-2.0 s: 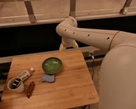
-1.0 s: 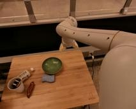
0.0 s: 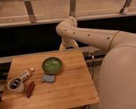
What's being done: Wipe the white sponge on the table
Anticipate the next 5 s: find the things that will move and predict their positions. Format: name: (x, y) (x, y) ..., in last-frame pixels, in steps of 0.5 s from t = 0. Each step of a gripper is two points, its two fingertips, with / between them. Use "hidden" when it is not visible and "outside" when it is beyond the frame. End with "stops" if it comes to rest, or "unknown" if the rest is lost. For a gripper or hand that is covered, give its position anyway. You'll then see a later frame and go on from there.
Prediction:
robot's right gripper: (62, 52)/(76, 48) (61, 53)/(75, 50) (54, 63)/(69, 60) (54, 62)/(68, 60) (50, 70)/(64, 67) (48, 78)/(62, 74) (47, 79)/(61, 75) (46, 79)/(59, 75) (45, 80)/(58, 77) (48, 80)/(55, 78) (51, 79)/(52, 78)

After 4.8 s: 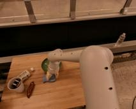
blue-grey sponge: (49, 78) (44, 82) (51, 81) (57, 77) (58, 76) (55, 84) (56, 91) (59, 84) (60, 78) (55, 82) (47, 94)
robot's right gripper: (50, 79)/(53, 78) (48, 81)/(49, 80) (52, 81)/(53, 80) (62, 75)/(64, 74) (62, 73)/(63, 72) (58, 82)/(59, 81) (59, 90)/(61, 89) (63, 83)/(65, 82) (63, 75)/(65, 75) (59, 79)/(60, 78) (51, 90)/(52, 89)

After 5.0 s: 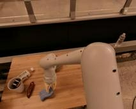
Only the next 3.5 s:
blue-grey sponge: (47, 94) (48, 97) (55, 86) (58, 79) (58, 76) stops
robot's right gripper: (51, 90)/(52, 89) (51, 94)/(53, 93) (58, 84)/(60, 83) (62, 74)/(63, 74) (61, 73)/(62, 72) (61, 73)/(62, 73) (60, 73)/(63, 72) (57, 75)/(66, 71)

